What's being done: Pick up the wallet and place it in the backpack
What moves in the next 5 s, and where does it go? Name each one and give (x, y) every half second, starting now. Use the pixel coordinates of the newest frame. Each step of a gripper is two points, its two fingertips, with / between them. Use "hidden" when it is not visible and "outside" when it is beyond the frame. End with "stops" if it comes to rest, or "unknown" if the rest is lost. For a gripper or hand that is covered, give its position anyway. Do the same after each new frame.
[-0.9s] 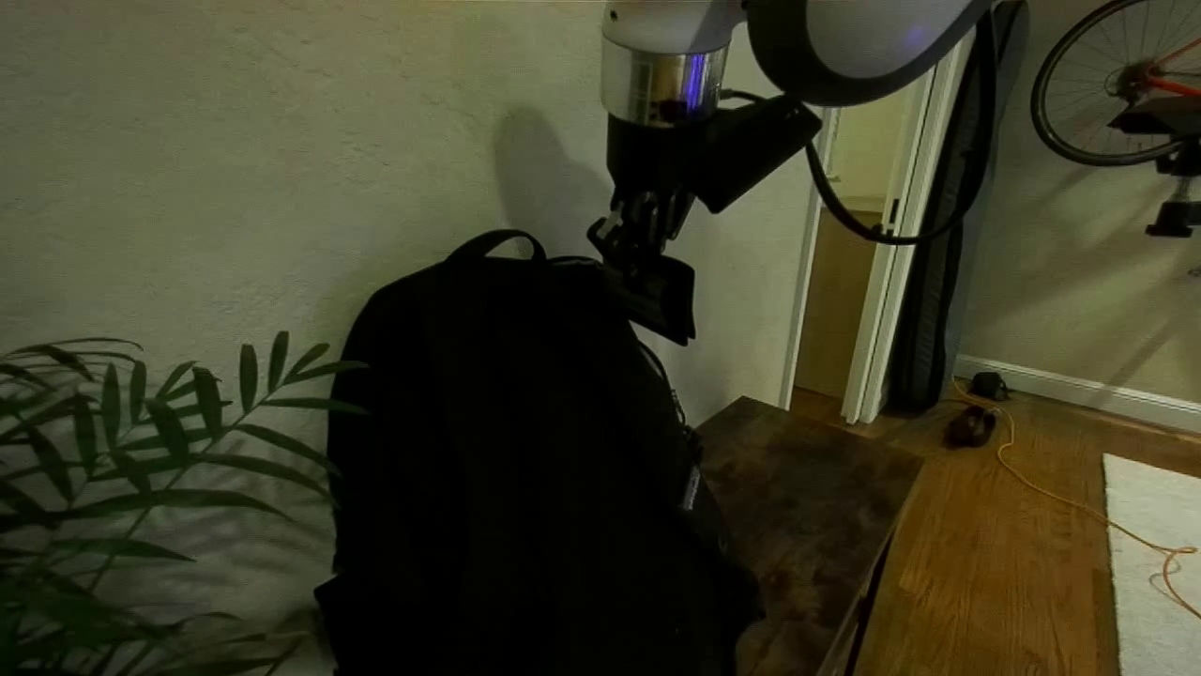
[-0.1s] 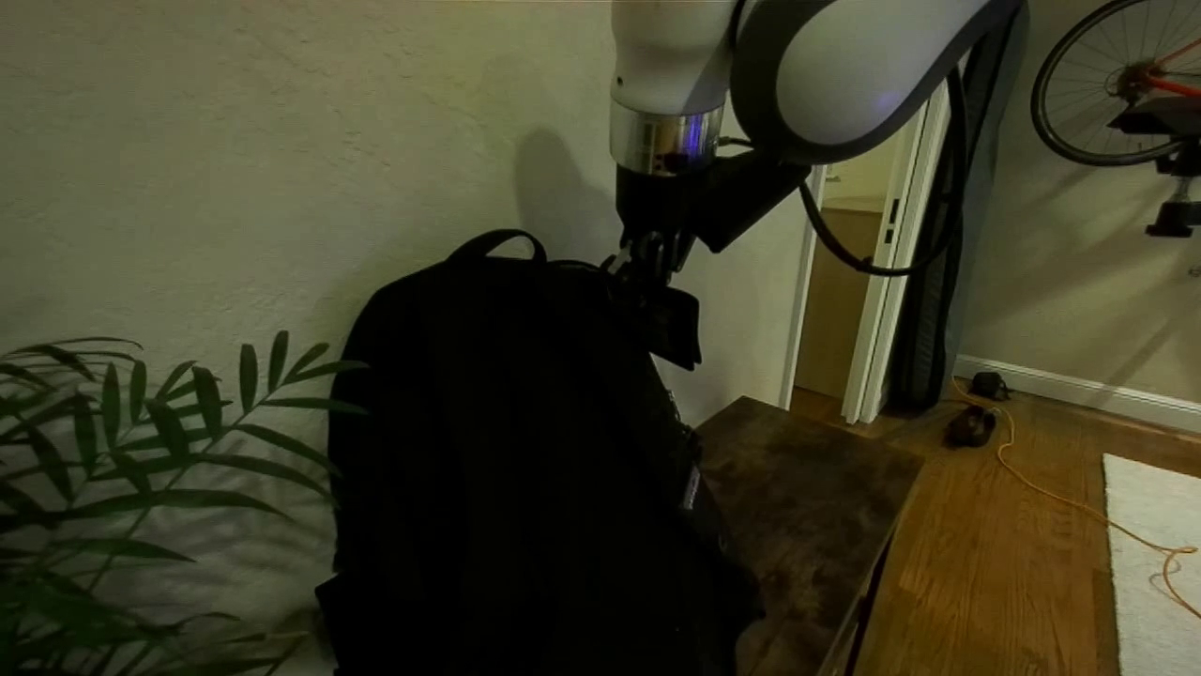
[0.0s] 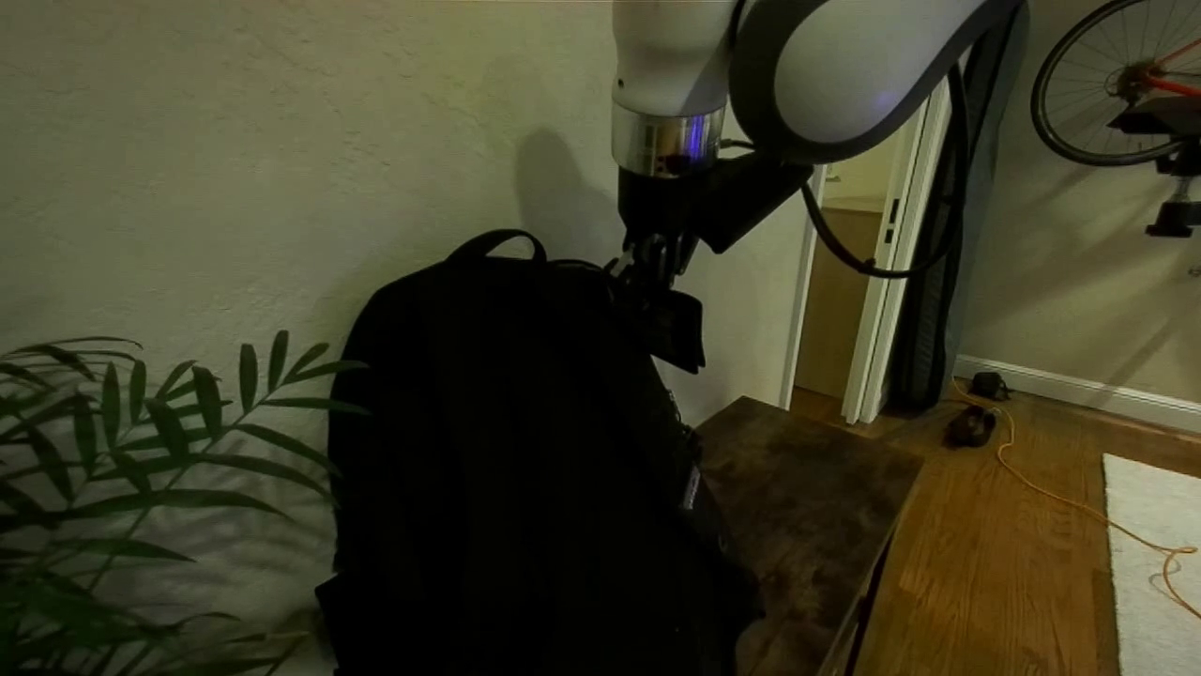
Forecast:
black wallet: (659, 327) (721, 371) (748, 370) (740, 330) (724, 295) (684, 284) (653, 310) (634, 312) (617, 322) (610, 344) (606, 374)
gripper: (652, 311)/(644, 318) (717, 365)/(710, 373) (741, 359)/(733, 367) (734, 316)/(726, 323) (715, 284)/(707, 290) (676, 267)/(668, 273) (642, 300)/(635, 306) (619, 298)/(612, 304) (597, 297)/(590, 303) (595, 332)/(590, 337) (591, 363)/(588, 368)

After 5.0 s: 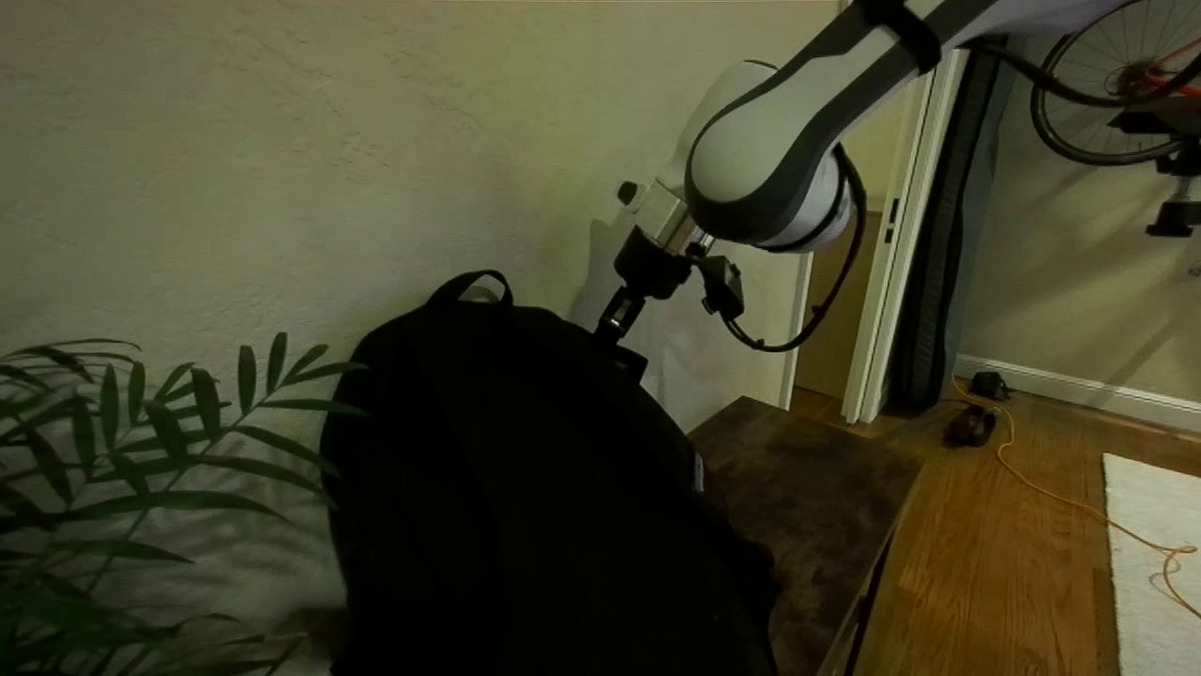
black wallet: (606, 374) (592, 387) (572, 394) (550, 408) (537, 417) hidden hidden hidden hidden hidden hidden
black backpack: (533, 509) (522, 515) (507, 520) (472, 528) (449, 534) (445, 537) (445, 537) (442, 539) (441, 548) stops
gripper: (591, 363)/(588, 368) (578, 376)/(576, 380) (557, 379)/(556, 383) (515, 378)/(514, 382) (513, 430)/(513, 438) (518, 417)/(520, 435) (523, 411)/(523, 430) (536, 390)/(520, 406) (554, 335)/(521, 341) (623, 307)/(580, 318) (713, 336)/(668, 367)

